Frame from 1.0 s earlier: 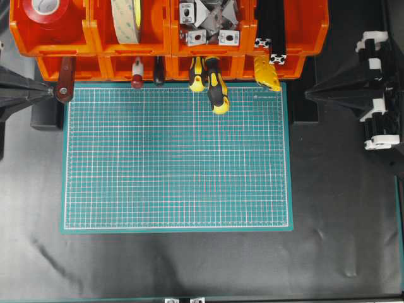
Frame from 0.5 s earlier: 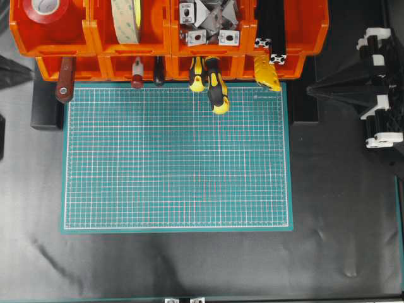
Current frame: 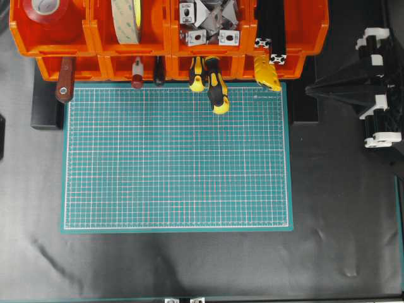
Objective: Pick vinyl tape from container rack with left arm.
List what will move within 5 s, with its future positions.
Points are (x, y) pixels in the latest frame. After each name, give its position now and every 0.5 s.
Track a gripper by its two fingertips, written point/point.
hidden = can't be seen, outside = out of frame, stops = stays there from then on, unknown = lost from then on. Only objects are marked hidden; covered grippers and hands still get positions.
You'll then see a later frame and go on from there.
red vinyl tape roll: (45, 3) (45, 3) (45, 3) (45, 3) (45, 2) (43, 0) (66, 106) (106, 155) (150, 174) (153, 172) hidden
robot's left gripper: (7, 19)/(8, 25) (43, 2)/(42, 59) (55, 3)/(57, 58) (56, 7)/(59, 60) (58, 15)/(59, 31) outside/(53, 16) (48, 109)/(43, 129) (133, 199)/(127, 214) (152, 188)/(148, 200) (155, 176)/(149, 196) (155, 163)/(143, 206)
robot's right gripper: (315, 92)/(314, 83) (318, 91)/(317, 82) (319, 95)/(318, 86) (320, 97)/(319, 89) (322, 97)/(321, 89) (322, 98)/(321, 89) (324, 97)/(323, 89) (331, 95)/(329, 86) stops

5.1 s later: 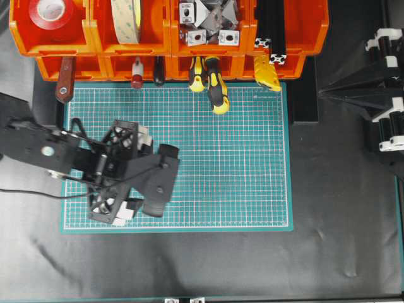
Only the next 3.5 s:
robot's left gripper: (153, 162)/(142, 205) (99, 148)/(83, 200) (24, 120)/(1, 176) (5, 112)/outside outside (2, 113)/outside (23, 111)/(1, 164) (11, 106)/outside
robot's right gripper: (331, 95)/(330, 86) (331, 95)/(330, 86) (333, 94)/(332, 86) (363, 84)/(362, 75) (348, 99)/(347, 90) (348, 111)/(346, 102) (349, 125)/(346, 117) (348, 125)/(346, 117)

